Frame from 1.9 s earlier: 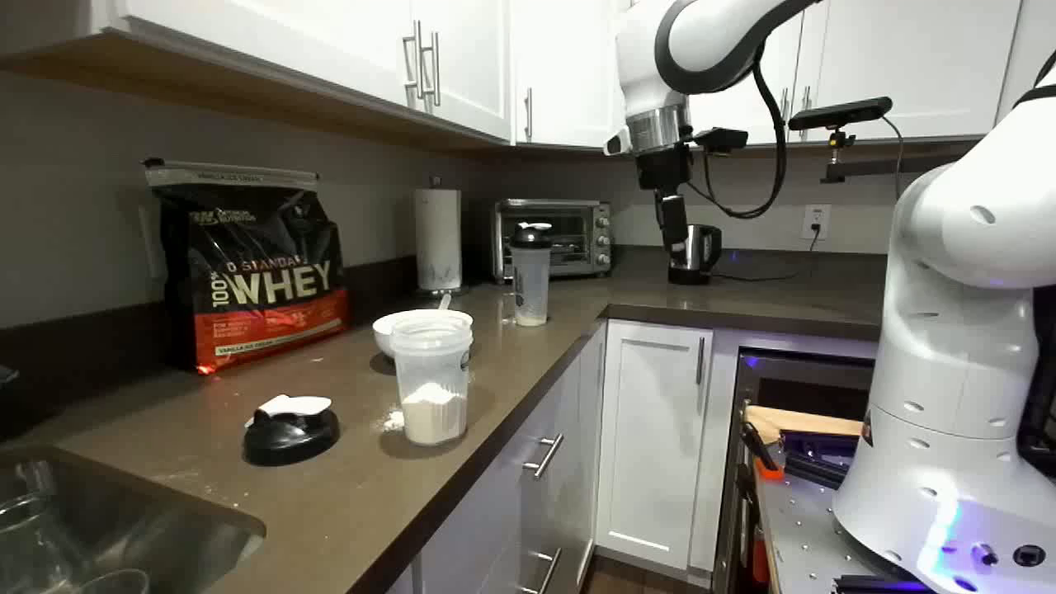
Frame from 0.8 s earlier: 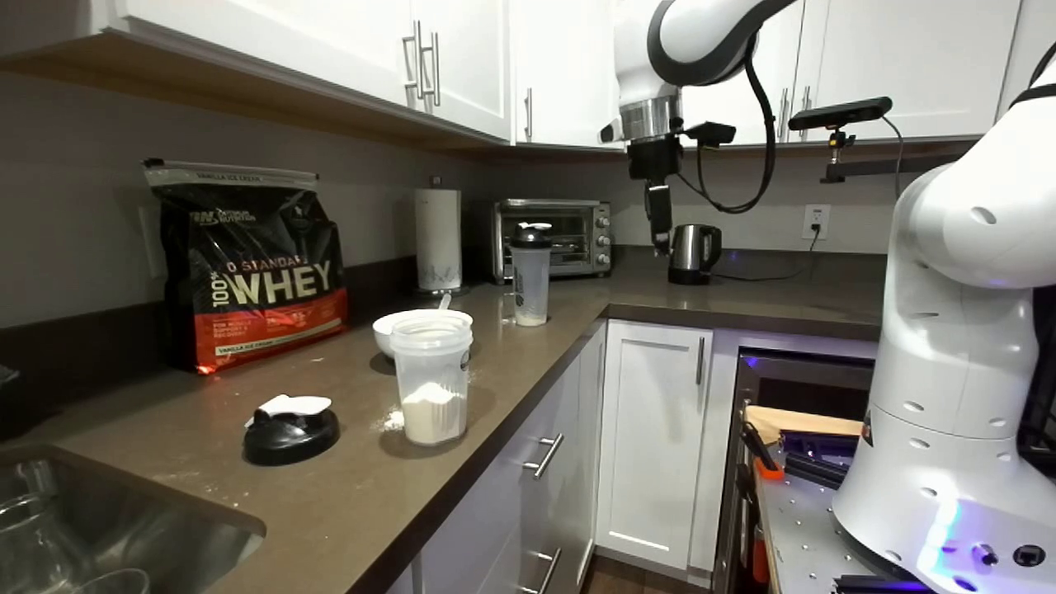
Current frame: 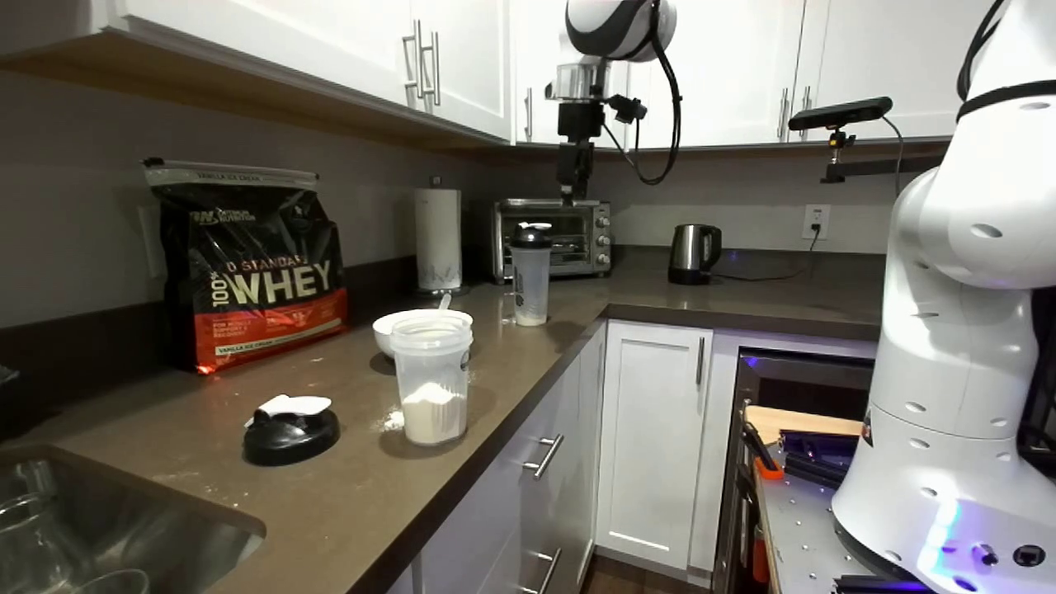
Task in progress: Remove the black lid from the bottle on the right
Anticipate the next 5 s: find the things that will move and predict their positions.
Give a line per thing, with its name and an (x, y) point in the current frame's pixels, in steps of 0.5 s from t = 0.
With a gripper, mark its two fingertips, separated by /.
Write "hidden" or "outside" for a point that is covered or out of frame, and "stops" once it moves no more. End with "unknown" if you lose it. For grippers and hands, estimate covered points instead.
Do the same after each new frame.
gripper: (581, 202)/(568, 209) (563, 188)/(546, 194) (552, 202)/(534, 204) (547, 205)/(529, 208) (537, 202)/(518, 210) (548, 211)/(530, 221) (550, 203)/(533, 212) (553, 202)/(537, 209) (551, 212)/(536, 218) (549, 222)/(538, 226) (550, 225)/(539, 229)

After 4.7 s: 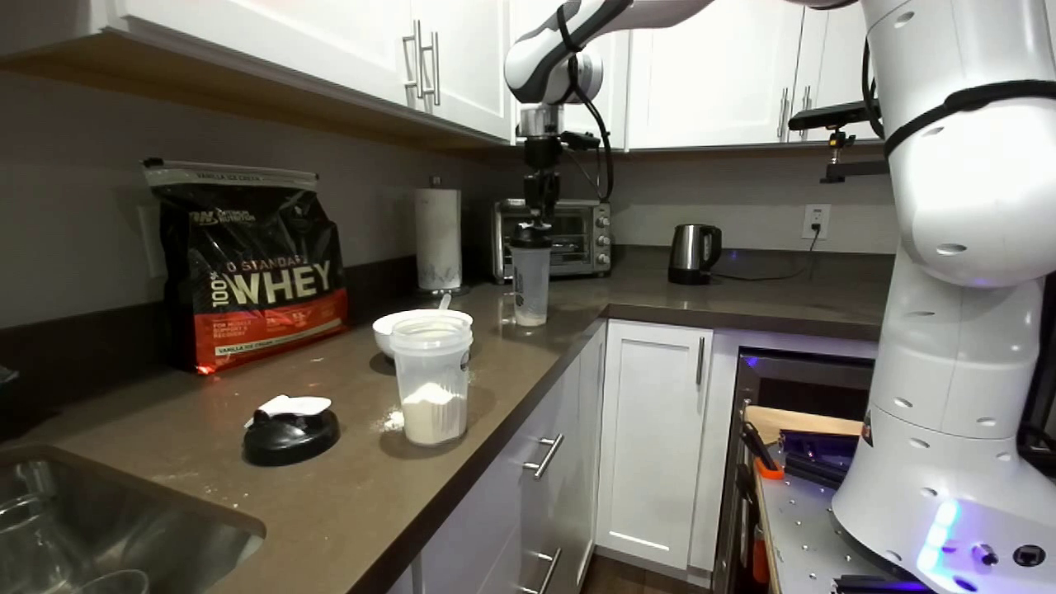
black shaker lid with white cap: (531, 236) (532, 236) (533, 236) (533, 235) (535, 234) (534, 230) (530, 223) (526, 217) (521, 210) (511, 218) (496, 236)
gripper: (550, 223)/(538, 228) (549, 226)/(539, 230) (547, 228)/(540, 231) (548, 228)/(541, 231) (549, 227)/(543, 230) (549, 223)/(542, 226) (543, 214)/(537, 216) (539, 202)/(533, 204) (537, 197)/(532, 199) (530, 211)/(526, 212) (514, 229)/(510, 232)

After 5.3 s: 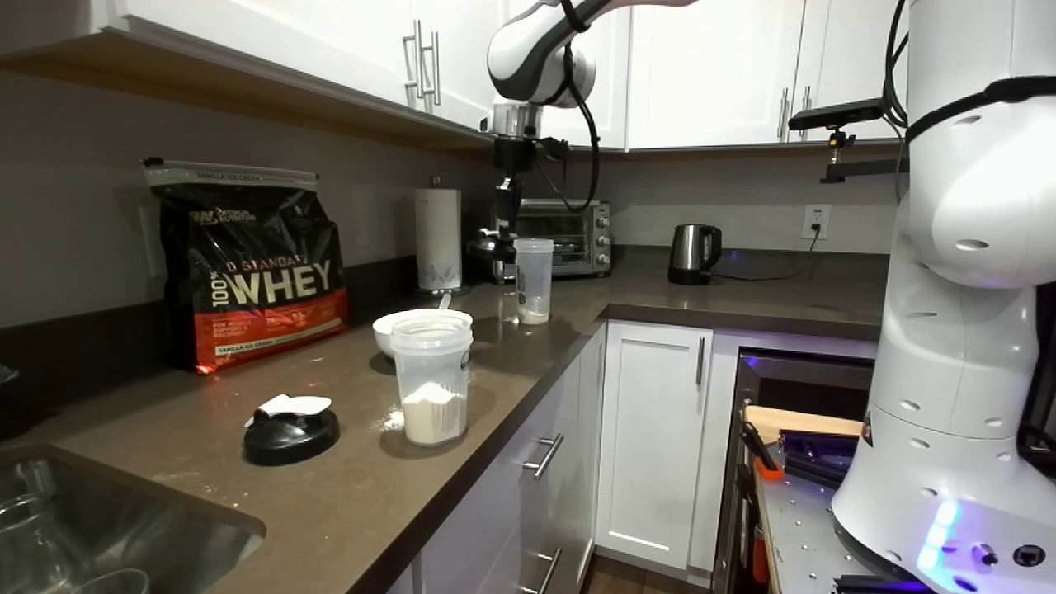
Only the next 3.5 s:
black shaker lid with white cap: (488, 246) (483, 262) (474, 280) (469, 293) (464, 305) (465, 317) stops
gripper: (508, 237)/(505, 240) (500, 253)/(496, 257) (490, 271)/(486, 276) (485, 284)/(481, 291) (478, 285)/(473, 294) (483, 271)/(474, 288) (495, 245)/(484, 261) (520, 218)/(511, 232)

